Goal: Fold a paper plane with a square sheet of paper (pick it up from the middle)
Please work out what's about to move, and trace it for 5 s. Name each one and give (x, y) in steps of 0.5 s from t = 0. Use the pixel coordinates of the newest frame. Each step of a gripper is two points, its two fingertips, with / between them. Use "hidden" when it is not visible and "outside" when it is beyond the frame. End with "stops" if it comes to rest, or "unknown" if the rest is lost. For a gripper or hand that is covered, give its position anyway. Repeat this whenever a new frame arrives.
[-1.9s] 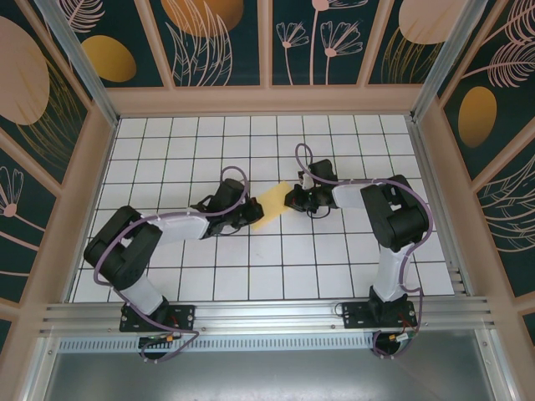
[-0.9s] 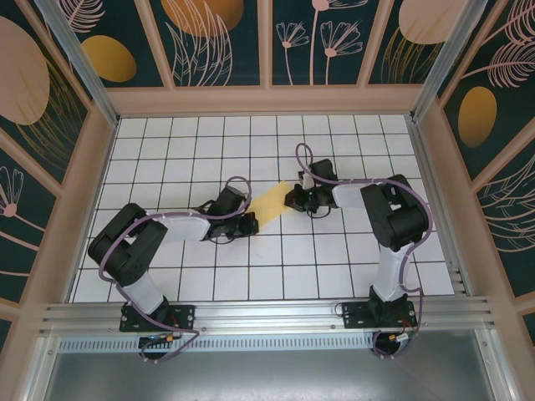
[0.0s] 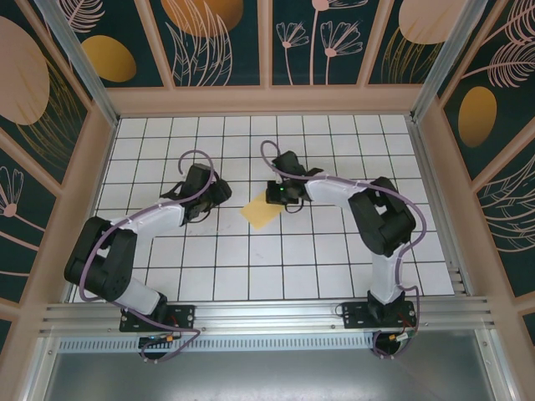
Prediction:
robot's left gripper: (211, 197)/(225, 190) (190, 204)/(212, 188) (193, 207)/(215, 191) (204, 204)/(225, 190) (216, 207)/(234, 196) (243, 223)/(258, 214) (249, 222)/(263, 213) (253, 222)/(267, 214) (249, 223)/(265, 214) (255, 222)/(270, 214) (263, 210)/(278, 203)
robot's right gripper: (270, 198)/(271, 198) (251, 204)/(252, 204) (268, 216)/(270, 215) (275, 204)/(284, 204) (272, 198)/(281, 198) (275, 197)/(282, 199) stops

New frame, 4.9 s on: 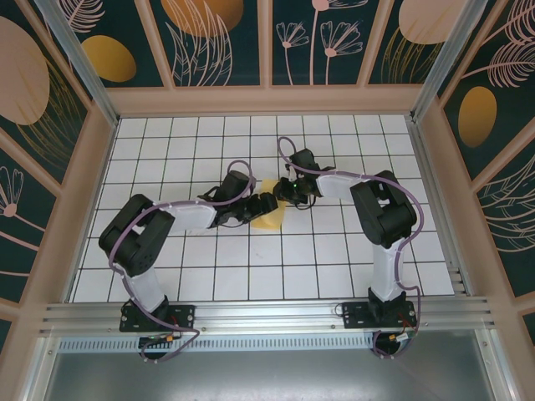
robot's left gripper: (261, 213)/(276, 206) (262, 207)/(278, 202) (254, 208)/(268, 204) (257, 217)/(269, 213) (263, 213)/(271, 209) (266, 212)/(276, 208) (268, 211)/(276, 207) (272, 207)/(280, 202) stops
robot's right gripper: (276, 197)/(282, 199) (276, 197)/(282, 199) (276, 197)/(282, 199) (276, 197)/(282, 199) (276, 197)/(282, 199) (282, 197)/(288, 200) (285, 200)/(289, 203) (286, 206)/(289, 207) (289, 202)/(293, 204) (285, 203)/(289, 206) (284, 208)/(286, 210)

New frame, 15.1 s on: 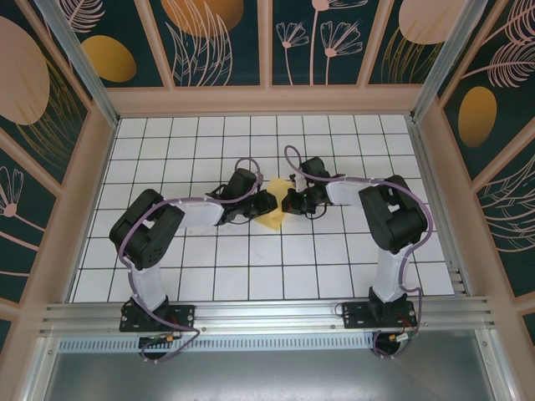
robot's left gripper: (273, 206)/(276, 205) (271, 206)/(274, 205) (268, 206)/(271, 204) (262, 197)/(265, 196) (257, 185)/(260, 184) (268, 199)/(270, 199) (265, 203)/(266, 203) stops
robot's right gripper: (283, 210)/(284, 210) (283, 210)/(284, 210) (283, 211)/(284, 211) (283, 210)/(284, 210) (283, 210)/(283, 210) (282, 209)/(282, 209) (280, 209)/(280, 209) (270, 213)/(271, 213) (268, 220)/(269, 220) (271, 223)/(272, 223) (272, 224)/(273, 224)

